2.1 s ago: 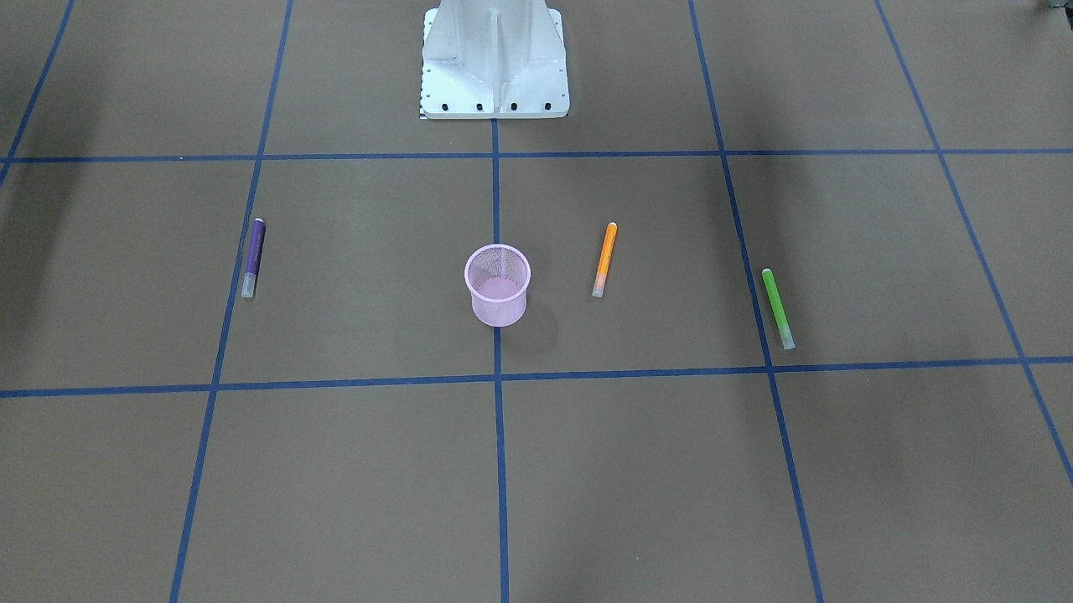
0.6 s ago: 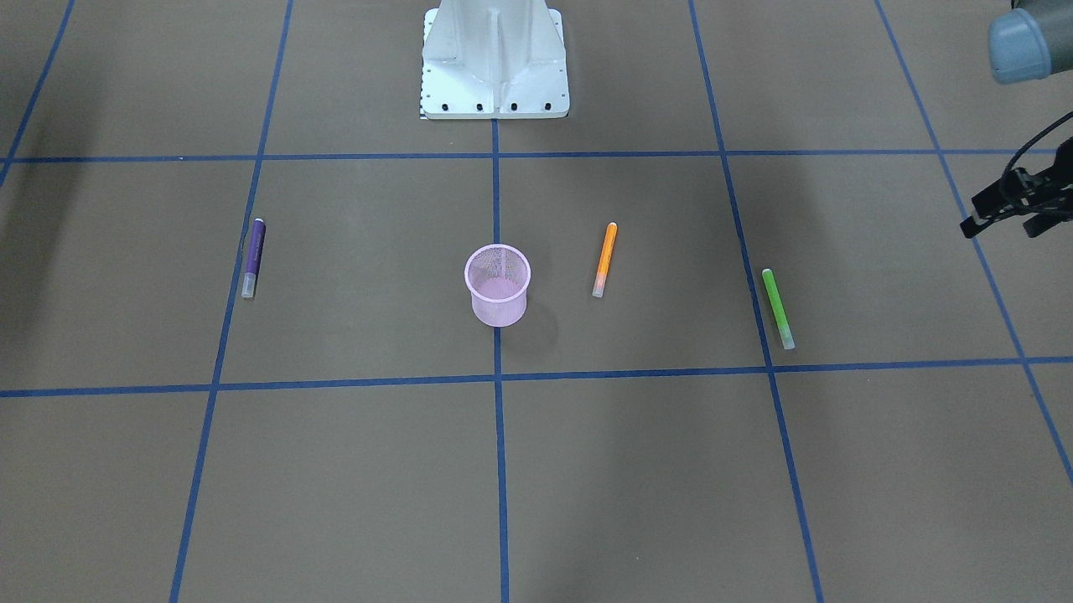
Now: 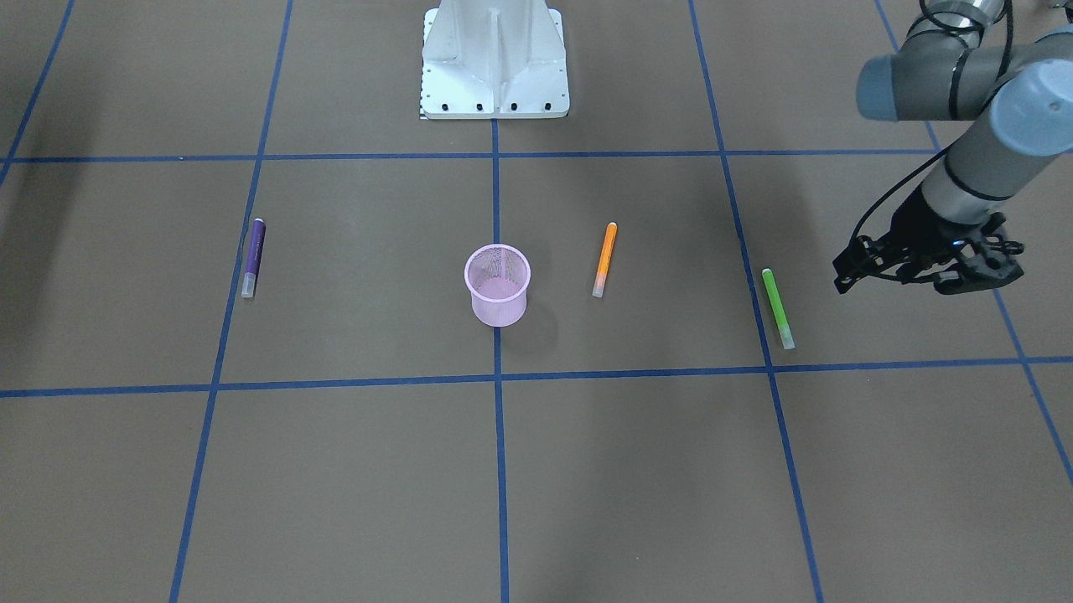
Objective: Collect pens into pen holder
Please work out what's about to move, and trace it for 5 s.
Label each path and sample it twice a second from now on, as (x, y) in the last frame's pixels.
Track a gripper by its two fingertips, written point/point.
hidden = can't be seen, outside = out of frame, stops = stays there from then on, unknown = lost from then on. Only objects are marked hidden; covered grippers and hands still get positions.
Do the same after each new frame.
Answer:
green pen: (778, 308) (778, 308) (778, 308) (778, 308) (778, 308) (778, 308) (778, 308) (770, 306) (759, 304) (727, 303) (701, 308)
robot's left gripper: (898, 280)/(841, 287) (836, 329)/(781, 336) (813, 332)/(763, 337) (803, 333)/(769, 336) (794, 331)/(769, 334) (791, 330)/(767, 332) (788, 330)/(770, 332) (784, 332)/(773, 333) (766, 326)/(755, 326) (739, 326)/(726, 324) (708, 331)/(694, 327)

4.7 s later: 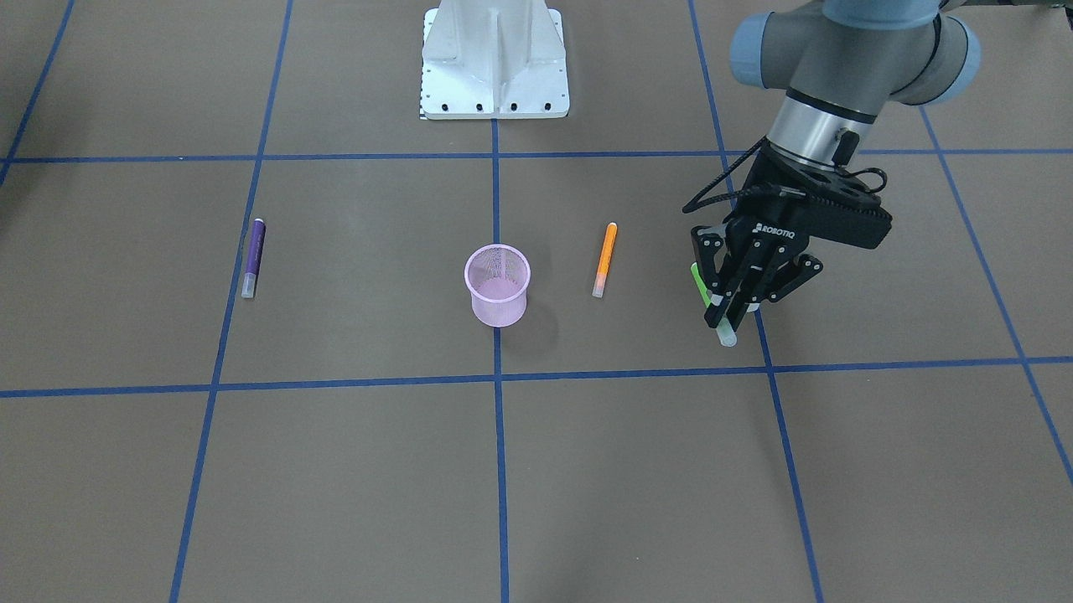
green pen: (713, 303) (694, 310) (682, 316) (682, 319) (682, 321) (682, 323) (681, 322) (674, 316) (667, 310) (596, 300) (525, 291)
robot's left gripper: (724, 329)/(711, 326) (703, 332)/(689, 328) (694, 343)/(680, 339) (693, 345)/(678, 341) (695, 347)/(680, 344) (695, 348)/(680, 345) (696, 349)/(681, 346) (695, 349)/(681, 345) (676, 334)/(662, 329) (557, 285)/(544, 279) (502, 283)/(490, 277)

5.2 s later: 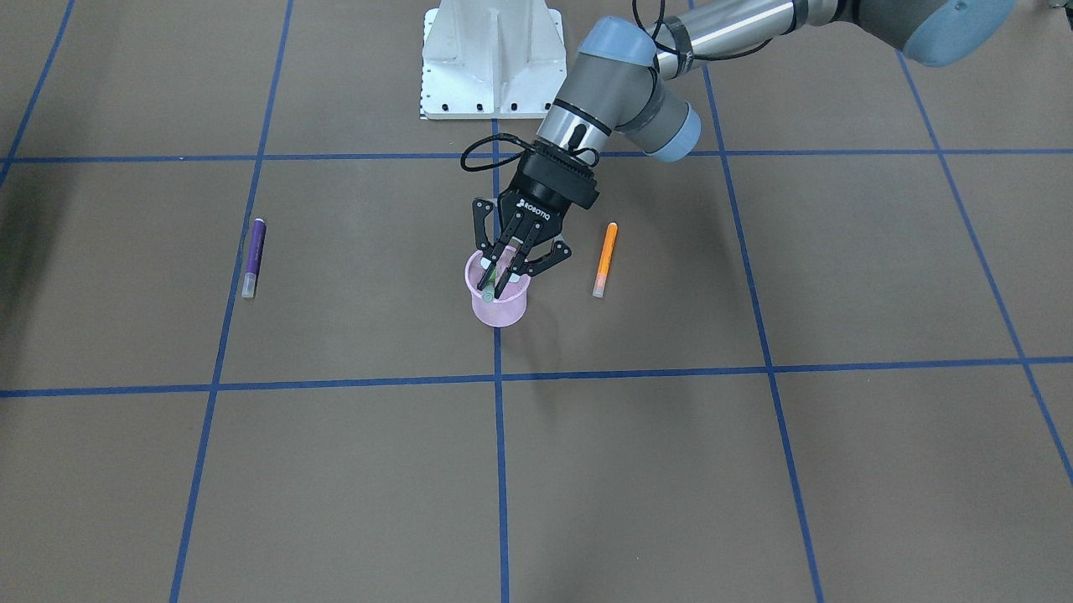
yellow pen: hidden hidden hidden hidden (77, 315) (272, 281) (330, 265) (383, 251) (394, 249) (402, 247) (408, 245)
robot's left gripper: (491, 298)/(479, 292) (494, 304)/(483, 298) (498, 287)/(462, 266) (553, 277)/(493, 248) (611, 275)/(549, 257) (639, 290)/(581, 278) (628, 284)/(576, 273) (626, 276)/(577, 266) (626, 277)/(584, 267) stops
robot's right gripper: outside outside outside outside (102, 319)/(86, 328) (291, 281)/(277, 292) (368, 258)/(354, 269) (399, 250)/(386, 261) (408, 248)/(396, 258) (420, 246)/(407, 256) (425, 244)/(413, 254)

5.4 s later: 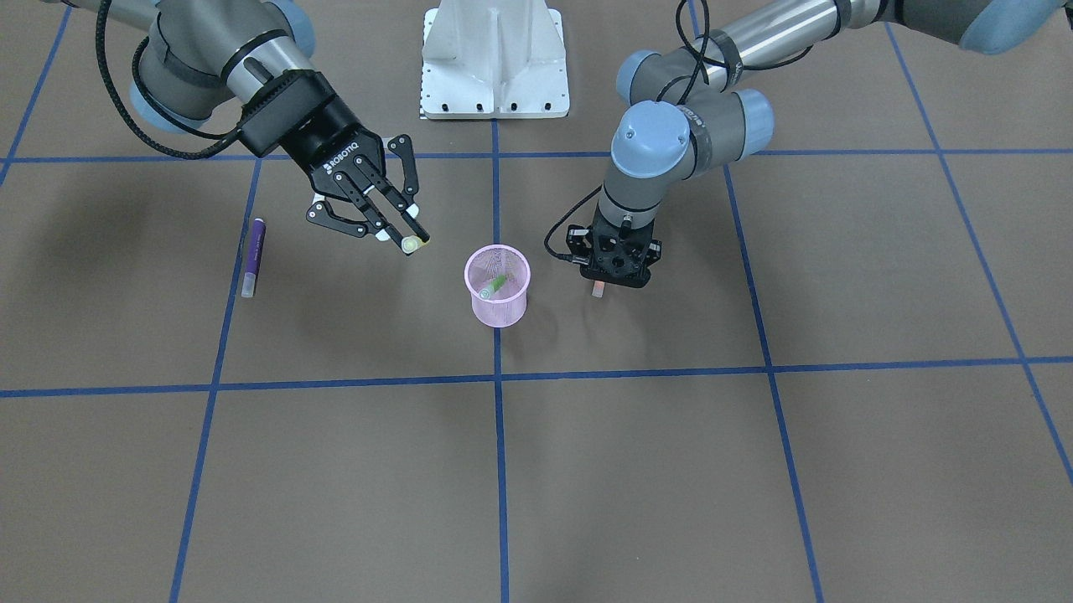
orange pen: (605, 260) (605, 258) (610, 258) (677, 286) (717, 297) (754, 308) (751, 308) (738, 307) (659, 287) (579, 267) (556, 261)
yellow pen: (412, 243) (414, 242) (418, 241) (457, 243) (480, 255) (502, 267) (509, 279) stops
robot's left gripper: (615, 276)/(588, 271) (609, 274)/(592, 271) (608, 270)/(598, 268) (682, 297)/(670, 295) (753, 315)/(741, 313) (759, 319)/(746, 317) (756, 319)/(744, 317) (742, 318)/(729, 313) (660, 301)/(646, 295) (581, 279)/(568, 273) (558, 271)/(546, 265)
robot's right gripper: (428, 243)/(416, 253) (429, 243)/(417, 253) (433, 241)/(421, 251) (470, 244)/(458, 253) (511, 254)/(500, 263) (509, 264)/(498, 271) (522, 250)/(490, 271) (504, 230)/(444, 258) (369, 264)/(303, 269) (280, 279)/(215, 278) (262, 295)/(199, 294)

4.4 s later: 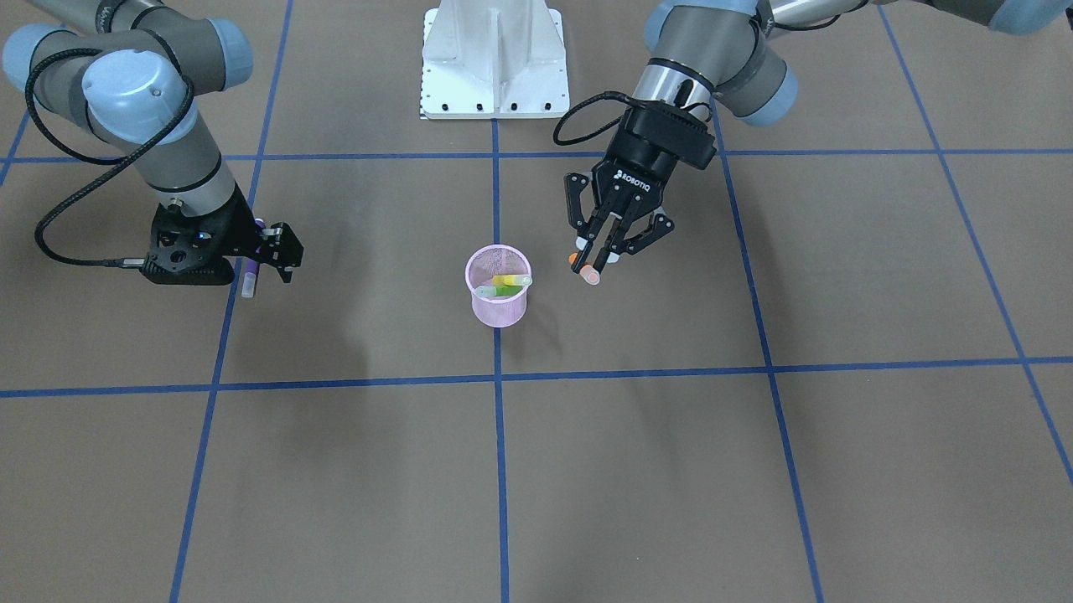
orange pen: (583, 268) (559, 262) (547, 261) (545, 263) (545, 264) (545, 266) (544, 268) (535, 266) (513, 262) (501, 263) (500, 272)
robot's left gripper: (588, 280)/(576, 275) (561, 273)/(549, 267) (545, 268)/(533, 262) (545, 270)/(533, 264) (546, 271)/(534, 265) (547, 273)/(535, 267) (546, 274)/(534, 268) (544, 274)/(532, 268) (512, 260)/(501, 253) (496, 272)/(485, 266) (498, 289)/(487, 283)
robot's right gripper: (290, 277)/(225, 276) (262, 292)/(199, 291) (268, 292)/(207, 291) (275, 277)/(217, 277) (274, 275)/(228, 274) (273, 273)/(233, 273) (268, 273)/(239, 272) (263, 267)/(253, 267) (264, 269)/(253, 269) (252, 281)/(240, 281) (248, 282)/(236, 282)

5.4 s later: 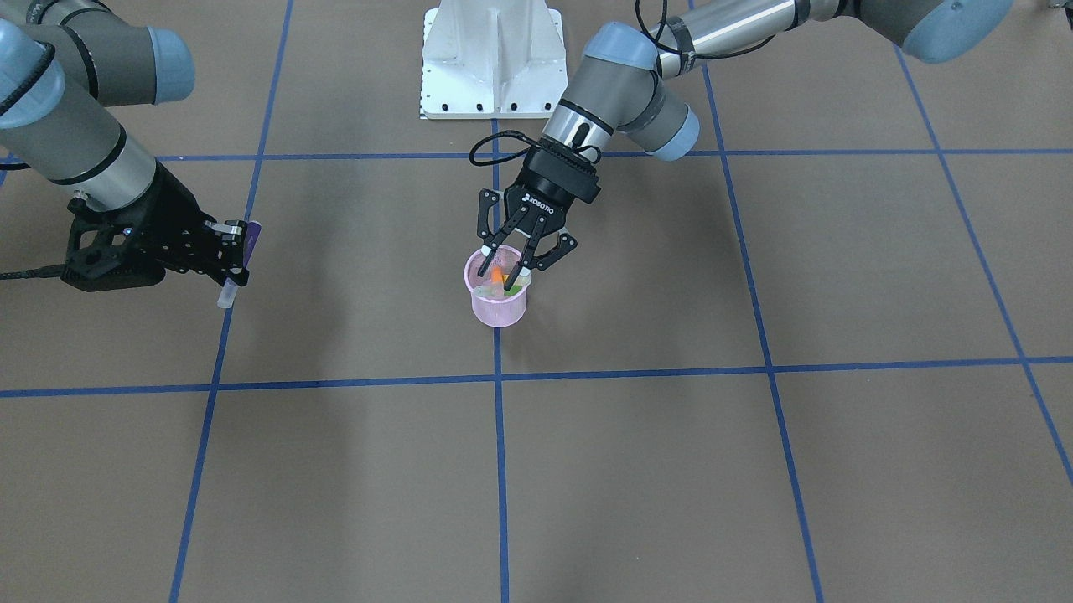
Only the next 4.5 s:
purple pen: (240, 265) (274, 260) (357, 247) (432, 246) (471, 256) (488, 265) (491, 273) (495, 281) stops
robot's left gripper: (499, 287)/(481, 276) (537, 286)/(477, 252) (694, 333)/(632, 311) (804, 340)/(740, 326) (831, 345)/(767, 332) (836, 349)/(772, 337) (836, 349)/(772, 337) (897, 360)/(829, 343) outside/(1004, 340) outside
robot's right gripper: (247, 280)/(235, 281) (270, 276)/(256, 279) (371, 251)/(358, 258) (466, 246)/(454, 254) (491, 257)/(480, 263) (497, 268)/(486, 275) (506, 261)/(478, 276) (493, 231)/(432, 264) (323, 249)/(248, 259) (155, 297)/(77, 287)

